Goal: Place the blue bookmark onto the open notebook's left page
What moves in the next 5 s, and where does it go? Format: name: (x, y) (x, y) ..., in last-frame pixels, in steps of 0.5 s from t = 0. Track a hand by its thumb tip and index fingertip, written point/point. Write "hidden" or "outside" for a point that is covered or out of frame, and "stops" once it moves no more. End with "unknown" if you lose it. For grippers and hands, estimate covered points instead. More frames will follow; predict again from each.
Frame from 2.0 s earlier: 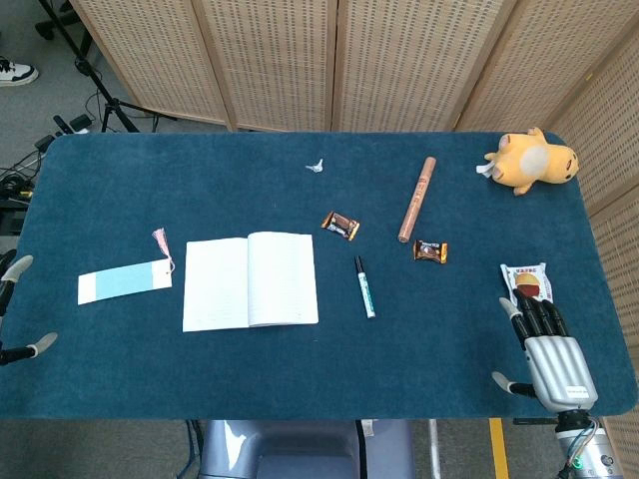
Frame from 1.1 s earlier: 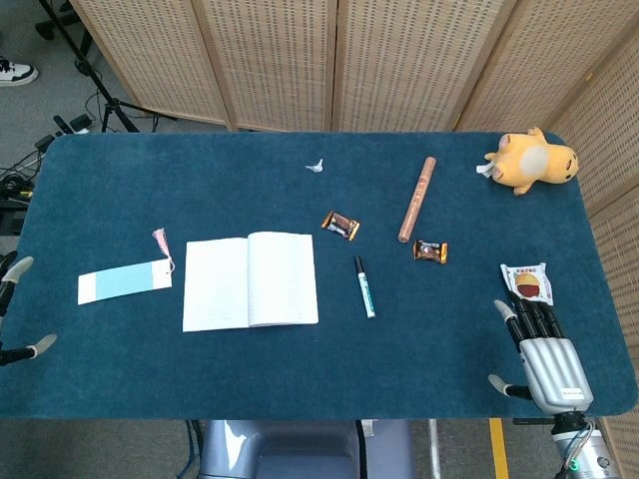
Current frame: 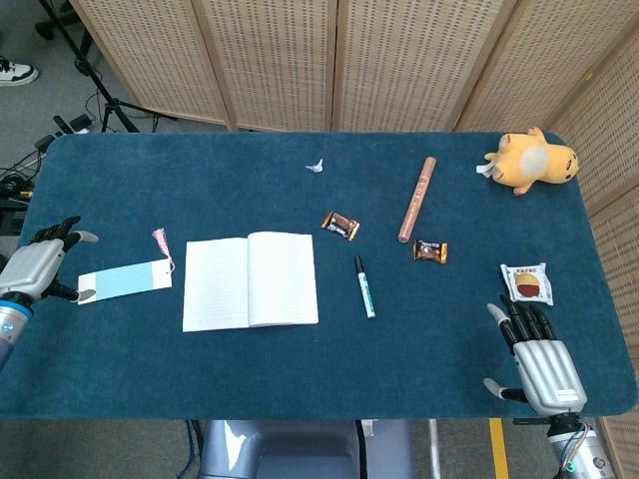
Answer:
left robot hand: (94, 292)/(97, 239) (101, 294)/(107, 245) (104, 298)/(109, 252) (105, 299)/(110, 255) (111, 301)/(115, 259) (112, 299)/(115, 257) (116, 300)/(119, 259) (118, 302)/(121, 261) stops

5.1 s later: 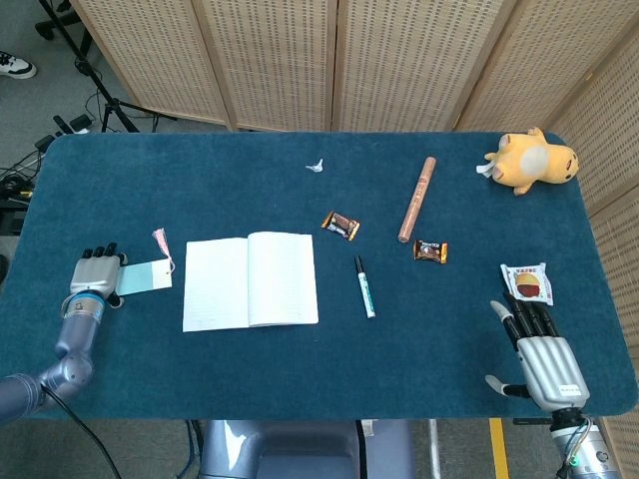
light blue bookmark with tassel: (125, 281) (125, 281) (125, 281) (124, 275) (132, 263) (152, 253) (174, 250) (188, 252) (193, 256) (201, 261) (207, 266)
left robot hand: (123, 301)/(126, 263) (122, 300)/(126, 263) (122, 300)/(126, 263) (122, 294)/(126, 259) (128, 282)/(134, 247) (143, 272)/(157, 237) (163, 267)/(184, 234) (176, 266)/(202, 237) (178, 269)/(208, 242) (186, 272)/(218, 248) (192, 277)/(224, 256)
right robot hand: (487, 377)/(492, 302) (487, 376)/(492, 301) (487, 376)/(492, 301) (487, 376)/(493, 301) (488, 377)/(493, 301) (489, 376)/(496, 301) (492, 374)/(501, 299) (495, 372)/(504, 297) (496, 370)/(506, 296) (498, 368)/(510, 294) (501, 367)/(513, 293)

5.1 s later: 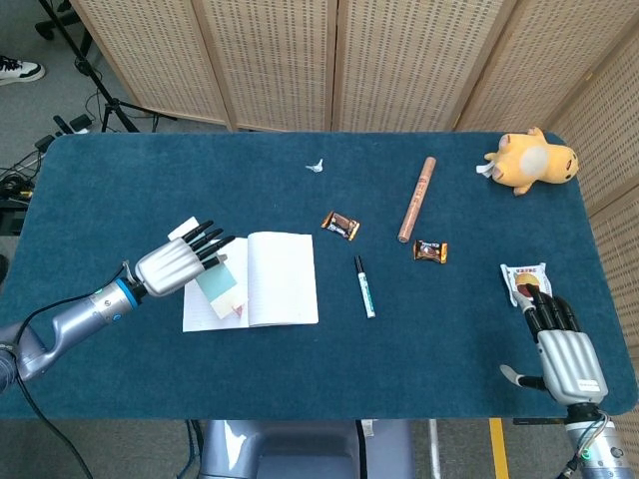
light blue bookmark with tassel: (208, 267) (216, 270) (217, 275) stops
left robot hand: (194, 278)/(226, 257) (201, 281)/(234, 262) (203, 285)/(236, 268) (202, 288)/(235, 273) (201, 287)/(234, 271) (202, 285)/(236, 265) (202, 282)/(227, 263) (195, 287)/(218, 252) (183, 304)/(207, 251) (174, 322)/(199, 261) (178, 324)/(203, 265)

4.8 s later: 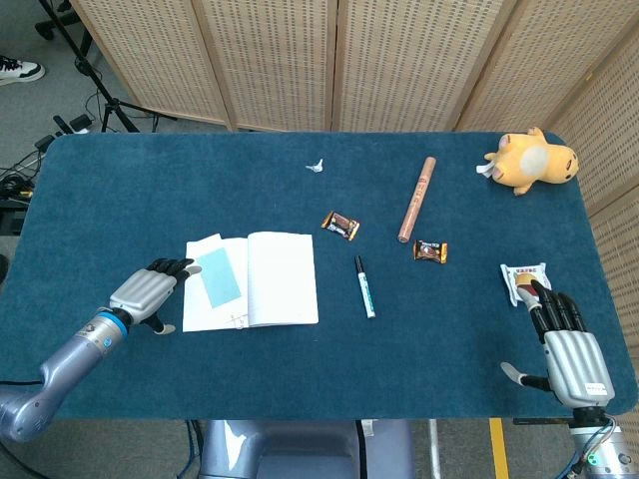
left robot hand: (174, 328)/(200, 268) (184, 317)/(208, 260) (183, 323)/(207, 269) (179, 321)/(202, 267) (185, 318)/(207, 266) (186, 319)/(208, 269) (189, 319)/(211, 268) (187, 314)/(209, 263) (185, 309)/(205, 260) (190, 308)/(211, 258) (196, 304)/(216, 255)

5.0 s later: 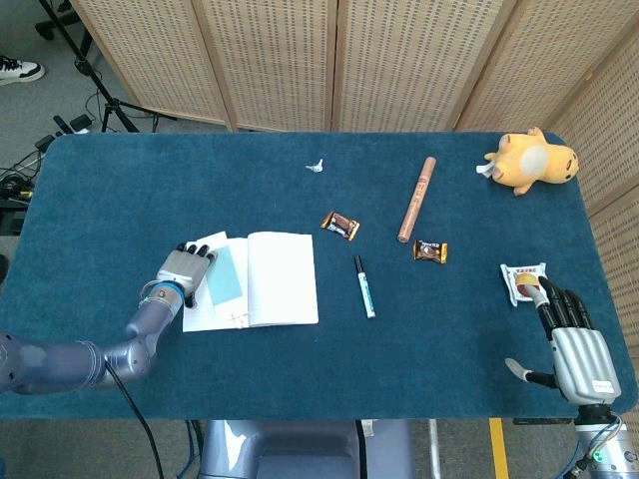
left robot hand: (196, 304)/(216, 255) (201, 303)/(223, 255) (206, 303)/(228, 255) (187, 299)/(208, 248) (185, 302)/(204, 251) (190, 301)/(209, 252) (196, 301)/(215, 253) (204, 304)/(224, 257) (214, 307)/(235, 259) (220, 307)/(242, 259) (222, 281)/(242, 227)
right robot hand: (506, 360)/(525, 286) (508, 359)/(527, 286) (509, 359)/(530, 286) (507, 361)/(527, 286) (508, 360)/(528, 286) (509, 359)/(530, 285) (510, 359)/(533, 285) stops

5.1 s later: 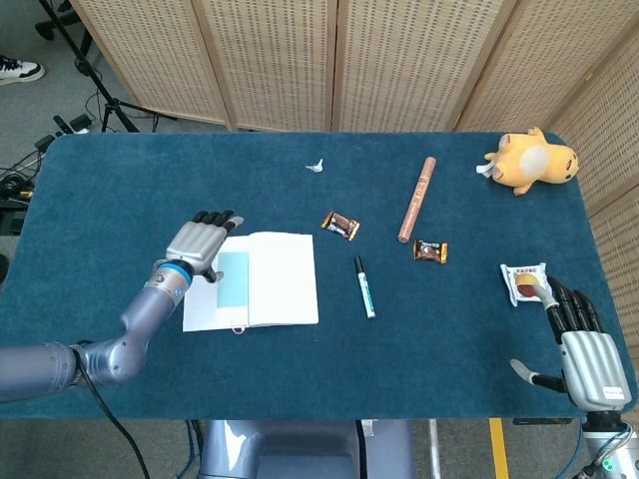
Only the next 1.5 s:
left robot hand: (222, 274)/(242, 220) (157, 283)/(168, 221) (84, 314)/(79, 247) (56, 332)/(40, 263)
right robot hand: (511, 361)/(534, 286) (505, 364)/(524, 289) (496, 366)/(510, 291) (493, 365)/(507, 290)

